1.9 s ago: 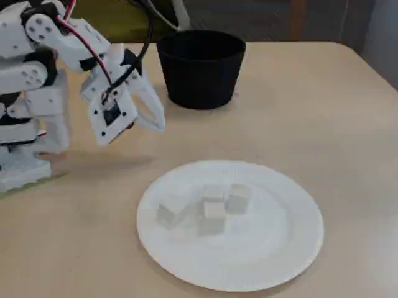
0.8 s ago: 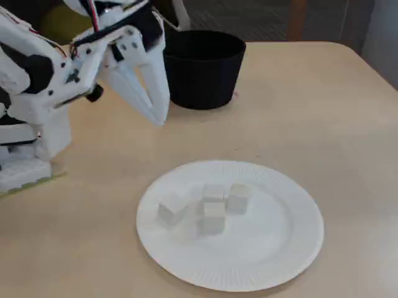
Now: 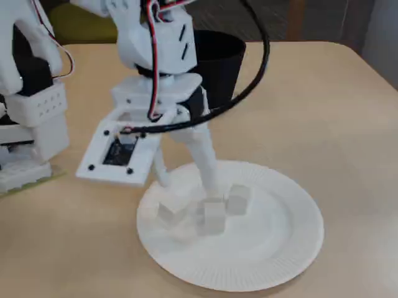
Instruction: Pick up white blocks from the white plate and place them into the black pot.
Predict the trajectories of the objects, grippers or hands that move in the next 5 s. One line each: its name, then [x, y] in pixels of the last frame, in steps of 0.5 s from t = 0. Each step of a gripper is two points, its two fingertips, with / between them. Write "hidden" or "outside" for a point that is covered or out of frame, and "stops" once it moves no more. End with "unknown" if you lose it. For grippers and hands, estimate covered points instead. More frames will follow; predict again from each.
white block: [213, 218] [213, 218] [213, 218] [217, 217] [252, 191] hidden hidden [192, 30] hidden hidden hidden
gripper: [169, 186]/[204, 190] [193, 209]/[240, 210] [199, 216]/[245, 216] [205, 223]/[237, 224] [227, 219]/[243, 219] outside outside [192, 38]/[197, 28] [207, 42]/[216, 26] [193, 94]/[193, 94] [142, 158]/[180, 176]

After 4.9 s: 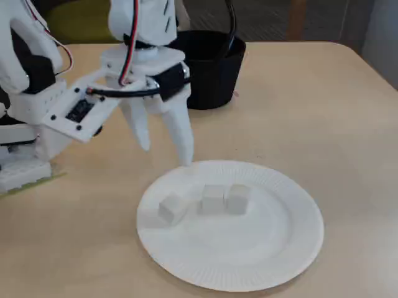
white block: [172, 210] [172, 210] [173, 209] [225, 141] [303, 39] hidden [197, 35] hidden hidden hidden hidden
gripper: [146, 151]/[182, 166] [140, 183]/[179, 205] [148, 200]/[180, 218] [196, 209]/[209, 212] outside [207, 7]/outside [193, 38]/[198, 28] [206, 51]/[224, 22] [225, 49]/[225, 49] [212, 119]/[212, 119] [213, 167]/[213, 167]

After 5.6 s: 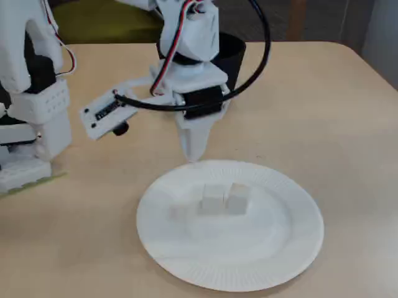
white block: [238, 199] [238, 199] [238, 199] [239, 199] [241, 200] [243, 200] [244, 201] [244, 201] [245, 201] [247, 202] [258, 176]
white block: [213, 199] [213, 199] [213, 199] [214, 198] [216, 196] [219, 193] [226, 188] [228, 188] [228, 188] [228, 188] hidden
gripper: [188, 163]/[188, 163] [194, 178]/[201, 196] [202, 186]/[206, 201] [193, 171]/[198, 192] [185, 174]/[190, 196] [197, 192]/[197, 194] [198, 203]/[199, 207] [207, 207]/[227, 229] [208, 202]/[242, 222] [220, 196]/[257, 211] [234, 202]/[248, 207]

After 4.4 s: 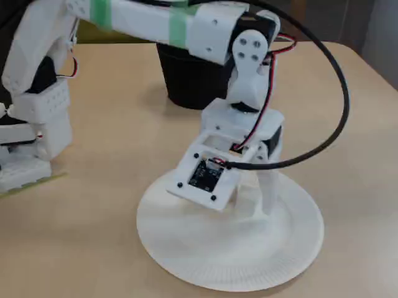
white block: [246, 202] [248, 201] [300, 76] [283, 15] [187, 45] hidden hidden hidden hidden hidden hidden
gripper: [218, 195]/[256, 211] [229, 201]/[245, 207] [302, 163]/[320, 162] outside [181, 54]/[188, 50] [195, 56]/[214, 43] [261, 16]/[261, 16] [229, 132]/[229, 132] [218, 167]/[256, 172] [208, 178]/[251, 188] [226, 195]/[240, 198]

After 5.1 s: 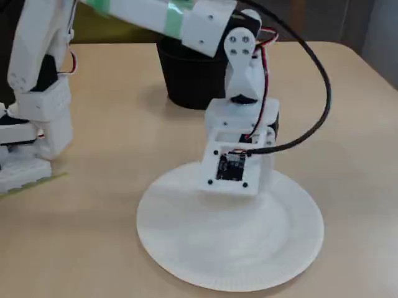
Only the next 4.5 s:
white block: hidden [361, 51] [309, 42] [257, 33] [205, 24] hidden hidden hidden hidden hidden
gripper: [234, 193]/[248, 195] [357, 76]/[372, 62] outside outside [206, 33]/[208, 22] [205, 40]/[212, 13] outside [164, 18]/[165, 18] [175, 113]/[175, 113] [170, 135]/[170, 135]

